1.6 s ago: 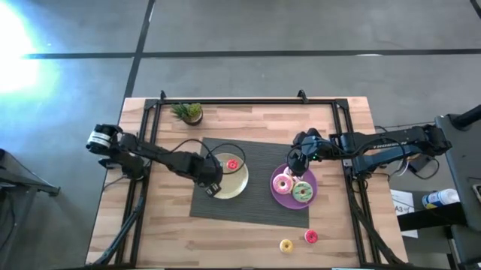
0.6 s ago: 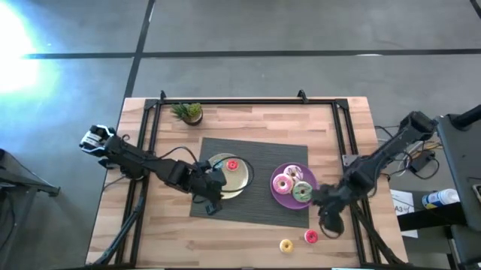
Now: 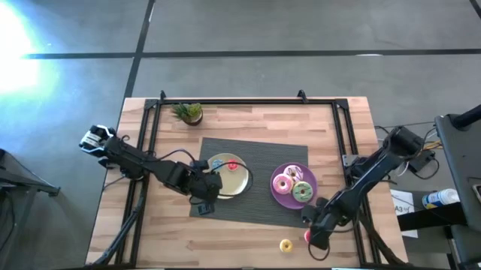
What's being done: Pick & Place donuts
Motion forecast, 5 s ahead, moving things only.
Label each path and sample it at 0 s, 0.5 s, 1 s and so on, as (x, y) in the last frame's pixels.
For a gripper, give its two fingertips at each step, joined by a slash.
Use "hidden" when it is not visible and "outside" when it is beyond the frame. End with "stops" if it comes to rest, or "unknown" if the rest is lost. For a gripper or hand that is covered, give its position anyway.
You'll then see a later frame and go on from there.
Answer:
small pink-red donut: (311, 236) (287, 215) (263, 193) (242, 178) (234, 179) (234, 181) (234, 182) stops
robot's left gripper: (215, 186)/(217, 195) (210, 185)/(211, 195) (200, 192)/(203, 199) (200, 194)/(202, 200) (200, 193)/(202, 200) (211, 183)/(213, 189) (229, 176)/(232, 183) (226, 174)/(230, 181) (229, 176)/(231, 183) (232, 182)/(233, 186) (235, 181)/(235, 181)
robot's right gripper: (312, 235)/(314, 226) (309, 237)/(310, 232) (274, 203)/(275, 202) (238, 176)/(238, 176) (235, 177)/(239, 171) (235, 179)/(239, 172) (234, 181)/(238, 173) (248, 182)/(251, 173) (262, 194)/(264, 185) stops

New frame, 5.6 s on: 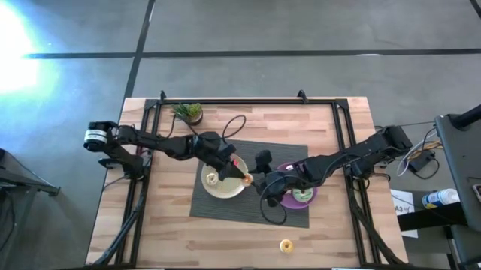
small pink-red donut: (247, 179) (247, 175) (250, 175) (252, 175) (245, 175) (239, 175) stops
robot's left gripper: (245, 175)/(245, 175) (245, 171)/(245, 171) (248, 170)/(248, 170) (250, 169)/(250, 171) (230, 146)/(235, 152) (215, 149)/(219, 157) (212, 156)/(217, 163) (210, 154)/(214, 161) (208, 154)/(212, 162) (209, 156)/(212, 165) (209, 160)/(212, 168)
robot's right gripper: (252, 182)/(249, 172) (253, 182)/(250, 173) (253, 181)/(250, 172) (252, 177)/(251, 173) (252, 176)/(252, 174) (238, 177)/(239, 176) (235, 180)/(237, 177) (242, 175)/(246, 169) (274, 202)/(272, 193) (288, 244)/(286, 235) (285, 248)/(284, 240)

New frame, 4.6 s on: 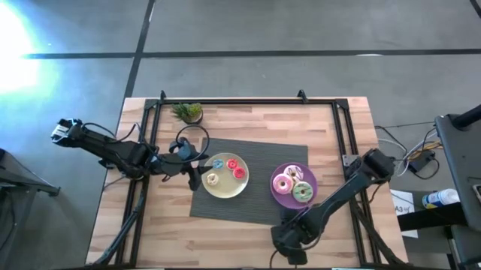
small yellow donut: hidden hidden (243, 194) hidden hidden (225, 188) stops
robot's left gripper: (209, 157)/(212, 165) (209, 160)/(212, 169) (205, 162)/(208, 170) (197, 166)/(201, 175) (195, 166)/(200, 174) (200, 168)/(204, 177) (218, 176)/(218, 184) (216, 157)/(213, 163) (202, 155)/(199, 160) (198, 155)/(193, 159) (193, 162)/(188, 171)
robot's right gripper: (287, 246)/(285, 236) (285, 247)/(284, 241) (267, 216)/(267, 216) (231, 181)/(231, 181) (227, 185)/(229, 179) (258, 184)/(259, 176) (282, 170)/(284, 165) (290, 177)/(288, 172) (295, 176)/(294, 173) stops

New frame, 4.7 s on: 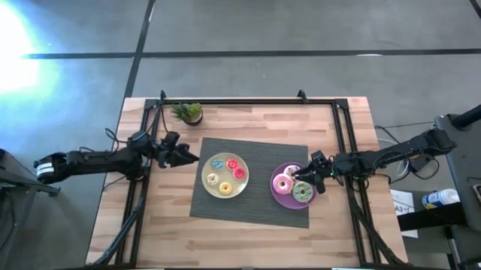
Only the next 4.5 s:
robot's left gripper: (198, 157)/(194, 159) (188, 167)/(184, 177) (190, 162)/(187, 171) stops
robot's right gripper: (295, 178)/(294, 174) (295, 178)/(294, 174) (295, 178)/(294, 174) (295, 178)/(294, 174) (295, 178)/(294, 174) (306, 174)/(303, 167) stops

